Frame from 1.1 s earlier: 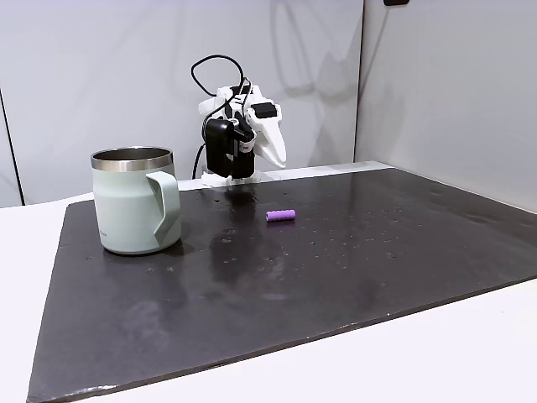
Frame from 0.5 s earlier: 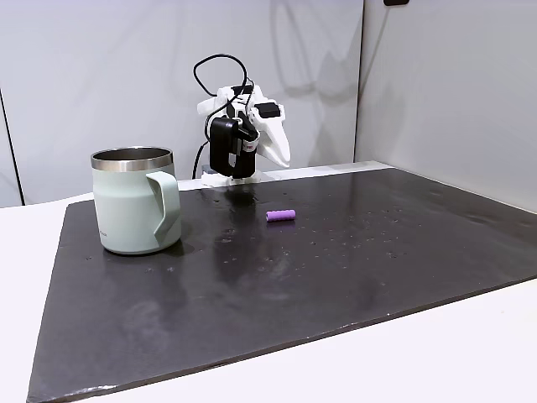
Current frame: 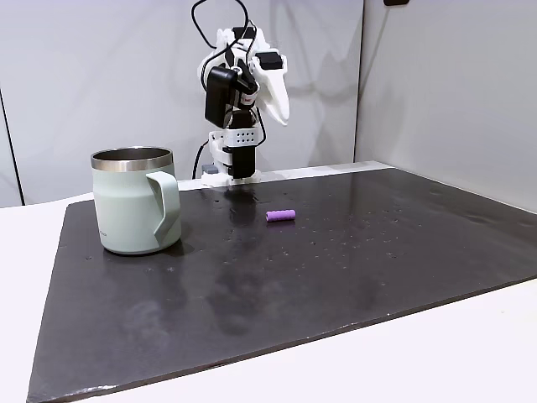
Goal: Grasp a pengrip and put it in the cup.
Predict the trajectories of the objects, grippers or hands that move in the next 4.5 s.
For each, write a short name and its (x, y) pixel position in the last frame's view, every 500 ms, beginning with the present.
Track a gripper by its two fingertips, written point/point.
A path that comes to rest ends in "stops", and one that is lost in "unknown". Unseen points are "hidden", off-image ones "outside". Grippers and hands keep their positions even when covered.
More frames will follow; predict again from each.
purple pen grip: (280, 216) (280, 216) (280, 216) (280, 216) (281, 215) (283, 176) (276, 108) (203, 89) hidden hidden
white robot gripper: (286, 119)/(285, 125) (280, 135)/(274, 144) (268, 192)/(265, 188) (276, 228)/(272, 215) (275, 221)/(273, 214) (276, 179)/(273, 174) (267, 111)/(266, 107) (193, 91)/(194, 87) (131, 78)/(143, 88) (99, 58)/(125, 92)

